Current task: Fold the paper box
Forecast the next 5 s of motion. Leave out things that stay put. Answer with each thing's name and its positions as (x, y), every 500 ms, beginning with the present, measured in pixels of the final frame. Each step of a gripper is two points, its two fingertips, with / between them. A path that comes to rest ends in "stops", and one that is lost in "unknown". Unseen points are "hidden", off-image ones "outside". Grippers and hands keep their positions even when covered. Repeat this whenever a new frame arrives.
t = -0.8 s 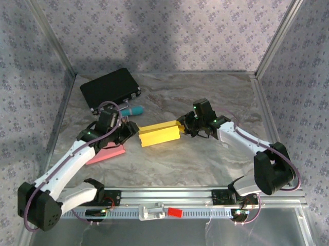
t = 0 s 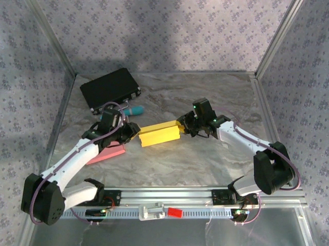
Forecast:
yellow paper box: (159, 134) (158, 134) (158, 134) (159, 134) (159, 134) (159, 134) (160, 135) (164, 137) stops
robot's left gripper: (136, 133)/(139, 130) (136, 134)/(138, 131) (136, 134)/(137, 133) (136, 134)/(137, 133) (136, 137)/(139, 135) (136, 136)/(139, 135) (138, 137)/(140, 136) (145, 155)/(148, 155) (140, 140)/(144, 138) (115, 121)/(132, 115) (76, 137)/(96, 129)
robot's right gripper: (178, 123)/(180, 127) (177, 124)/(179, 128) (177, 124)/(179, 128) (177, 124)/(179, 128) (177, 125)/(180, 130) (178, 122)/(182, 128) (177, 126)/(180, 130) (190, 143)/(194, 148) (185, 140)/(191, 148) (189, 118)/(202, 130) (229, 130)/(247, 139)

